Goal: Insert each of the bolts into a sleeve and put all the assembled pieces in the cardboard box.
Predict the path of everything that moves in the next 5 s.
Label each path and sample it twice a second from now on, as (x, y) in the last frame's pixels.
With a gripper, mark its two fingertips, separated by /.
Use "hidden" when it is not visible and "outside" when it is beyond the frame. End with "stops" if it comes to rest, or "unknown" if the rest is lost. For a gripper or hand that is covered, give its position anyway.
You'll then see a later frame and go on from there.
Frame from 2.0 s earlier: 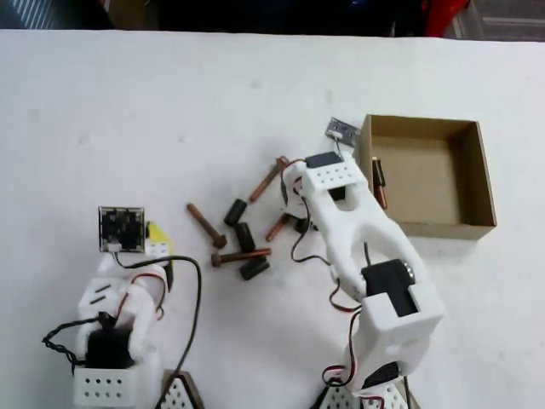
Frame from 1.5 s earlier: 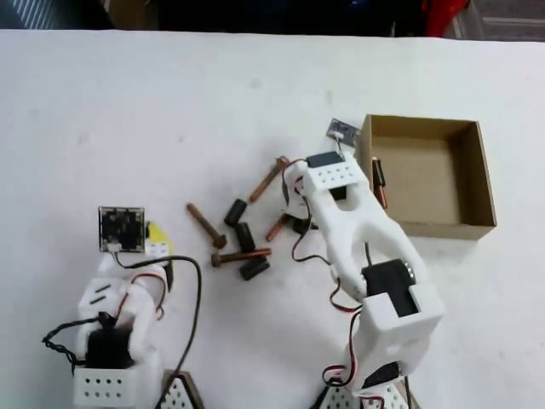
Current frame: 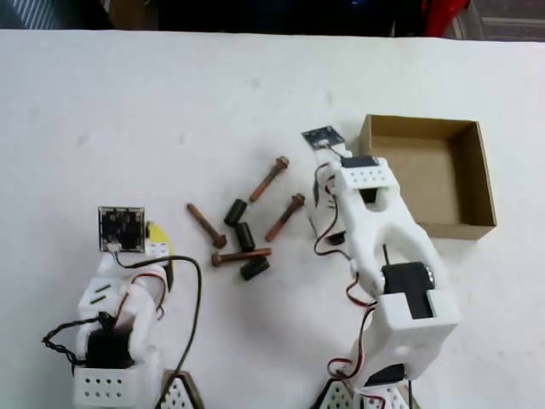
black sleeve: (336, 233) (335, 234) (333, 233) hidden hidden (353, 228) (350, 230) (350, 231) (358, 235) stops
left gripper: (143, 223)/(150, 222) (143, 223)/(150, 222) (143, 223)/(150, 222) (143, 223)/(150, 222) (143, 223)/(150, 222) (143, 223)/(150, 222) (144, 220)/(150, 218) (151, 221)/(157, 220) (150, 217)/(156, 219) (167, 209)/(173, 211) (211, 197)/(219, 200)
right gripper: (326, 235)/(349, 229) (325, 236)/(345, 230) (324, 235)/(342, 230) (334, 209)/(351, 204) (338, 218)/(356, 212) (343, 227)/(361, 221) (339, 228)/(357, 223) (339, 229)/(358, 225) (348, 232)/(367, 229) stops

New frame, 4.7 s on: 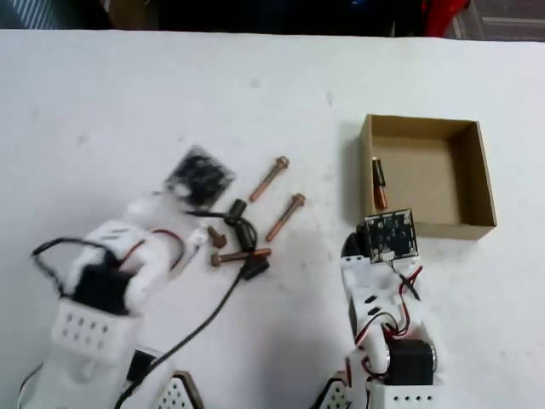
black sleeve: (363, 237) (361, 237) (383, 231) (399, 234) stops
left gripper: (181, 204)/(187, 207) (232, 192)/(239, 196) (258, 200)/(270, 211) (266, 199)/(283, 211) (275, 203)/(294, 217) (278, 204)/(297, 219) (280, 206)/(299, 222) (283, 206)/(301, 222) (279, 201)/(298, 216) (281, 204)/(299, 218) (286, 204)/(299, 213)
right gripper: (353, 233)/(371, 231) (351, 233)/(370, 231) (373, 226)/(392, 227) (390, 228)/(408, 230) stops

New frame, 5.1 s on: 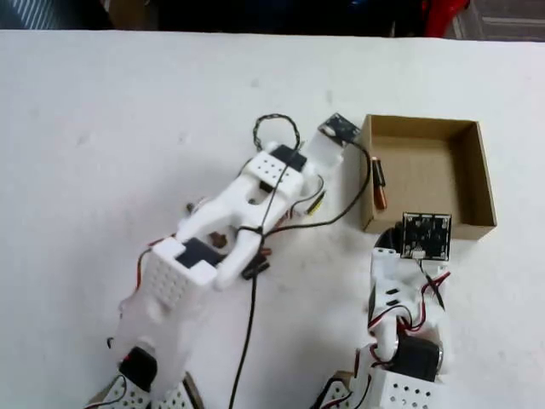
black sleeve: (399, 234) (399, 234) (399, 234) (399, 234) (392, 233) (368, 230) (333, 230) (288, 229) (264, 222) (254, 214) (246, 223)
copper bolt: (284, 216) hidden hidden hidden (269, 182) hidden hidden (154, 204) (156, 192) (151, 174) (167, 164)
left gripper: (287, 204)/(299, 212) (286, 195)/(297, 203) (284, 187)/(295, 194) (279, 177)/(289, 184) (259, 181)/(269, 189) (217, 200)/(227, 206) (164, 201)/(176, 205) (149, 199)/(162, 201) (150, 183)/(165, 186) (144, 161)/(162, 163) (159, 151)/(179, 154)
right gripper: (390, 228)/(409, 230) (390, 228)/(409, 230) (390, 228)/(409, 230) (390, 228)/(409, 230) (382, 228)/(401, 229) (358, 227)/(377, 225) (322, 230)/(341, 224) (278, 231)/(295, 220) (253, 224)/(271, 212) (243, 217)/(262, 205) (236, 225)/(255, 213)

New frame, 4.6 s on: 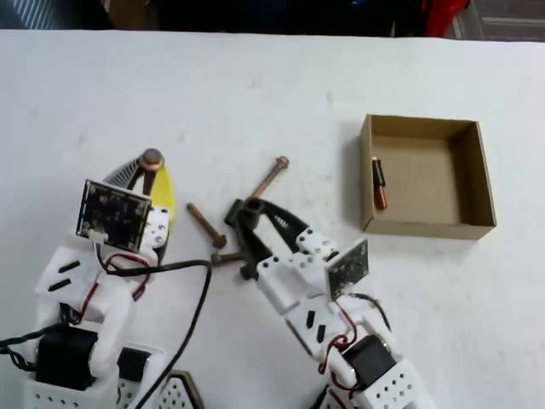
black sleeve: (252, 212) (246, 223) (246, 223) (248, 222) stops
copper bolt: (150, 170) (175, 162) (204, 143) (219, 153) (234, 162) (249, 172) (248, 179) (247, 187) (247, 194) (249, 200) (252, 207)
left gripper: (143, 157)/(161, 158) (168, 149)/(187, 153) (196, 131)/(217, 135) (211, 141)/(231, 146) (225, 151)/(246, 157) (240, 160)/(260, 168) (240, 168)/(259, 175) (239, 175)/(258, 182) (239, 183)/(258, 189) (242, 189)/(260, 196) (244, 195)/(266, 205)
right gripper: (241, 216)/(261, 204) (236, 226)/(255, 214) (236, 226)/(255, 214) (238, 225)/(257, 213) (240, 224)/(259, 212) stops

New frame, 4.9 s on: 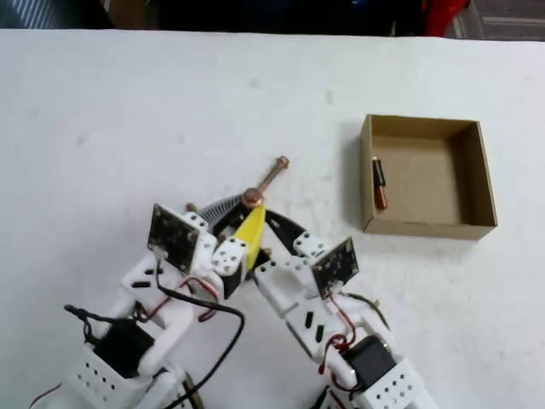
black sleeve: (252, 222) (252, 222) (252, 222) (257, 222) (263, 223) (286, 218) (338, 206) (381, 178) (410, 147) (391, 165) (388, 170)
copper bolt: (252, 207) (253, 209) (252, 216) (258, 216) (263, 216) (287, 212) (339, 200) (381, 175) (408, 153) (398, 167) (389, 175)
left gripper: (244, 195)/(263, 204) (244, 196)/(278, 205) (232, 184)/(268, 197) (201, 183)/(225, 191) (169, 181)/(182, 184) (154, 187)/(159, 187) (162, 204)/(168, 203) (152, 210)/(158, 208) (134, 209)/(141, 207) stops
right gripper: (242, 224)/(262, 211) (242, 224)/(262, 211) (242, 224)/(262, 212) (247, 222)/(268, 211) (253, 219)/(273, 210) (277, 213)/(297, 206) (327, 200)/(349, 197) (370, 173)/(391, 173) (399, 149)/(418, 149) (388, 162)/(407, 161) (379, 170)/(400, 169)

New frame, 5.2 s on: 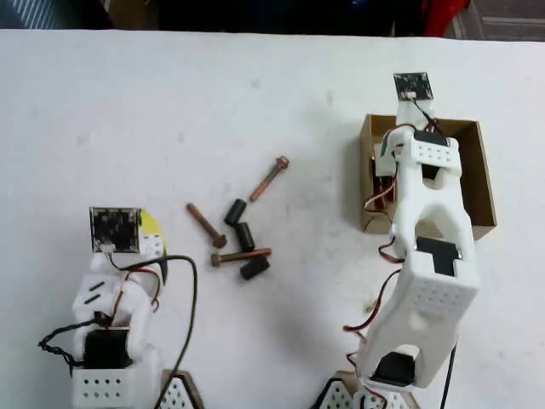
left gripper: (136, 210)/(144, 209) (136, 210)/(144, 209) (135, 215)/(143, 215) (101, 224)/(109, 223) (81, 235)/(90, 234) (77, 238)/(85, 236) stops
right gripper: (376, 173)/(399, 171) (378, 169)/(402, 166) (359, 151)/(384, 147) (290, 177)/(314, 170) (248, 224)/(269, 210) (241, 244)/(260, 229) (238, 245)/(257, 230) (235, 244)/(255, 230) (237, 244)/(255, 232) (240, 245)/(257, 234) (250, 229)/(266, 220)

